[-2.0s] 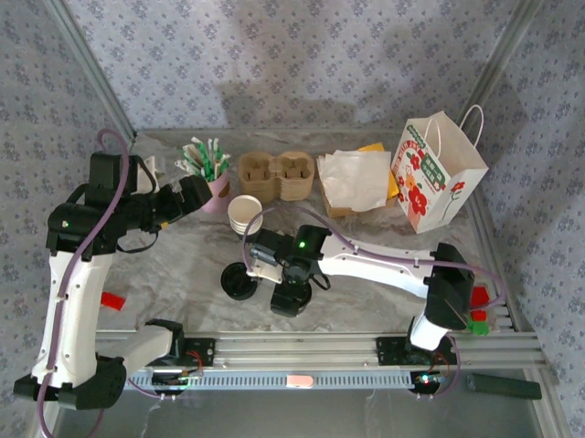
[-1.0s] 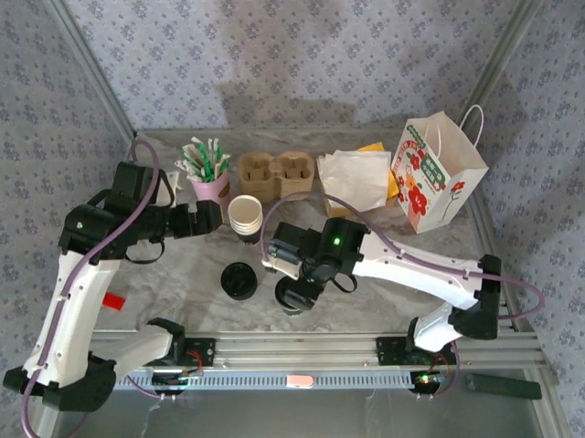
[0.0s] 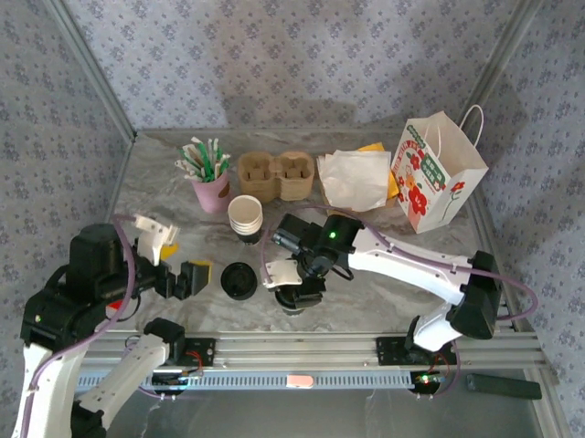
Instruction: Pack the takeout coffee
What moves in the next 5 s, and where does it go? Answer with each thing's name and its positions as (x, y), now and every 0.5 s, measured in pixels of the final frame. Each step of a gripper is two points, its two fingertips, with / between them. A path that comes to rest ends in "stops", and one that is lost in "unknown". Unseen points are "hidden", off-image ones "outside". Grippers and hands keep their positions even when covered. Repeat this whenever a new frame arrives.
robot's left gripper: (178, 247)/(210, 263) (188, 255)/(211, 287) (186, 254)/(210, 286) (186, 253)/(210, 285) (187, 253)/(211, 284) (189, 251)/(213, 281) (186, 246)/(212, 276) (178, 236)/(209, 262) (167, 224)/(205, 227) (165, 245)/(202, 234) (166, 244)/(203, 232)
robot's right gripper: (298, 301)/(293, 280) (295, 299)/(291, 279) (295, 299)/(290, 280) (293, 298)/(289, 281) (292, 298)/(289, 282) (287, 298)/(284, 281) (286, 297)/(283, 280) (293, 293)/(292, 271) (277, 241)/(292, 219) (276, 286)/(304, 265) (273, 301)/(304, 280)

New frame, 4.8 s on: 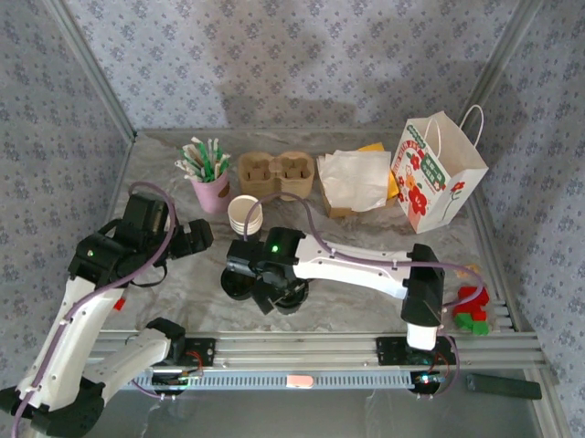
black lidded coffee cup: (290, 295) (290, 293) (290, 291) (288, 285) (275, 269) (273, 265) stops
flower-printed paper bag: (437, 172) (437, 172) (437, 172) (437, 172) (437, 172) (437, 172) (437, 172) (437, 172) (437, 172) (437, 172) (432, 192)
robot's left gripper: (166, 245)/(203, 233) (167, 243)/(203, 231) (169, 241)/(205, 230) (170, 241)/(207, 229) (170, 240)/(207, 229) (171, 237)/(208, 227) (169, 221)/(206, 211) (216, 202)/(253, 199) (243, 209)/(273, 211) (242, 212)/(271, 216) (245, 208)/(274, 212)
robot's right gripper: (272, 301)/(302, 279) (277, 298)/(307, 280) (278, 296)/(302, 282) (278, 289)/(302, 276) (262, 269)/(286, 256) (258, 263)/(285, 247) (270, 233)/(300, 216) (366, 184)/(399, 181) (434, 154)/(468, 163) (434, 132)/(449, 136) (444, 136)/(445, 136)

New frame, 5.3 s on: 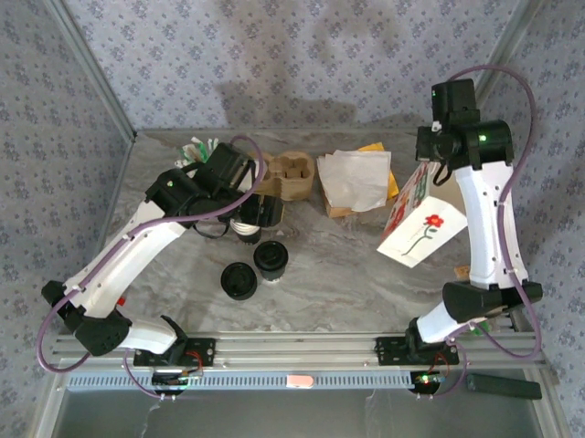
flower-printed paper bag: (428, 207) (407, 219) (385, 230) (368, 239) (368, 238) (368, 238) (368, 240) (368, 241) (368, 241) (363, 229) (359, 228)
robot's left gripper: (246, 207)/(275, 212) (224, 204)/(254, 207) (211, 206)/(242, 207) (200, 199)/(234, 199) (206, 190)/(241, 189) (201, 196)/(236, 195) (199, 197)/(235, 195) (205, 196)/(240, 193) (208, 194)/(244, 191) (205, 195)/(241, 191) (201, 194)/(238, 190)
robot's right gripper: (439, 145)/(439, 145) (412, 171)/(412, 171) (357, 194)/(358, 194) (318, 210)/(333, 199) (361, 178)/(391, 168) (354, 164)/(374, 166) (349, 178)/(363, 179) (341, 187)/(358, 187) (347, 183)/(368, 187) (331, 170)/(353, 171) (306, 181)/(327, 178)

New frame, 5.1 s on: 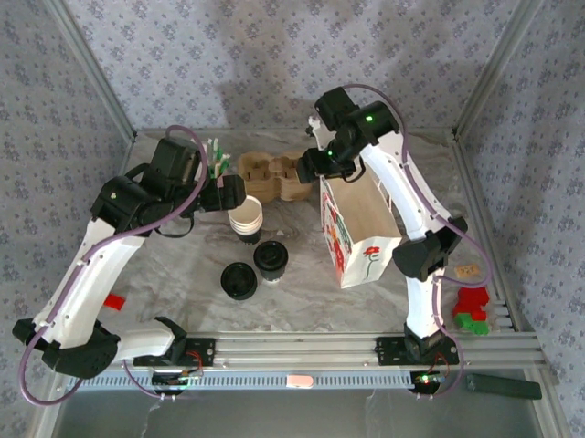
brown pulp cup carrier: (276, 172) (276, 172) (276, 172) (276, 172) (276, 172) (276, 172) (276, 172) (277, 171) (280, 167) (281, 165) (280, 159)
robot's left gripper: (199, 193)/(236, 189) (201, 184)/(235, 178) (227, 180)/(249, 173) (235, 187)/(254, 178) (238, 188)/(255, 180) (241, 184)/(257, 175) (241, 181)/(257, 173) (241, 178)/(256, 170) (245, 175)/(250, 172) (249, 169)/(249, 169) (254, 154)/(254, 154)
robot's right gripper: (304, 180)/(325, 177) (322, 166)/(344, 163) (341, 145)/(365, 142) (326, 143)/(349, 140) (324, 144)/(347, 141) (325, 146)/(348, 143) (325, 147)/(348, 144) (325, 147)/(348, 144) (325, 147)/(348, 144) (326, 147)/(349, 144) (335, 138)/(359, 135)

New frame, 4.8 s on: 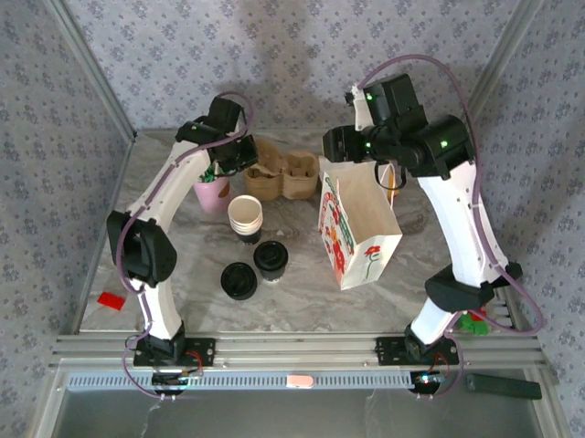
brown pulp cup carrier: (281, 162) (278, 153) (274, 143) (266, 131) (265, 124) (263, 121) (263, 120) stops
robot's left gripper: (252, 163)/(252, 163) (254, 141)/(254, 141) (261, 128)/(261, 128) (260, 123)/(260, 123) (262, 111)/(262, 111) (263, 112)/(263, 112) (262, 111)/(262, 111) (263, 108)/(263, 108) (267, 109)/(267, 109) stops
robot's right gripper: (330, 145)/(353, 142) (328, 134)/(351, 125) (334, 102)/(360, 101) (312, 105)/(331, 114) (316, 88)/(330, 108) (297, 99)/(311, 121) (276, 112)/(289, 132) (266, 111)/(275, 131) (263, 111)/(268, 132) (262, 116)/(266, 133) (263, 118)/(266, 130)

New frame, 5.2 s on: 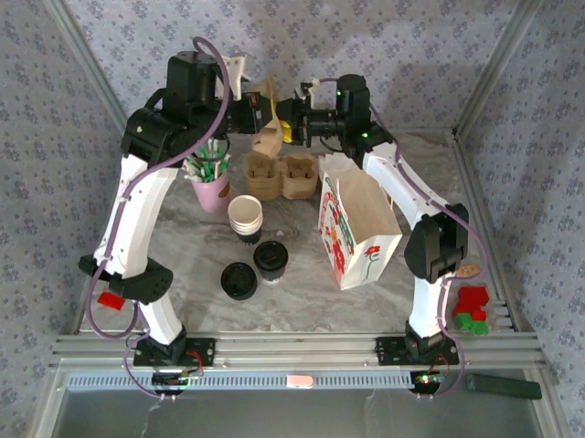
flower-printed paper bag: (358, 226) (358, 226) (358, 226) (358, 226) (358, 226) (358, 226) (357, 226) (354, 227) (352, 227) (337, 228) (341, 231)
brown pulp cup carrier: (267, 118) (267, 117) (268, 111) (293, 100) (337, 107) (369, 144) (382, 159) stops
robot's left gripper: (270, 109)/(270, 109) (264, 113)/(270, 113) (250, 112)/(268, 112) (195, 102)/(216, 104) (240, 121)/(259, 121) (311, 127)/(332, 130) (332, 150)/(349, 158) (336, 170)/(350, 179) (336, 180)/(340, 182) (323, 176)/(328, 177) (317, 181)/(323, 181)
robot's right gripper: (265, 118)/(268, 129) (266, 118)/(268, 128) (268, 115)/(270, 125) (285, 100)/(288, 110) (359, 116)/(363, 125) (380, 160)/(386, 170) (390, 160)/(395, 170) stops

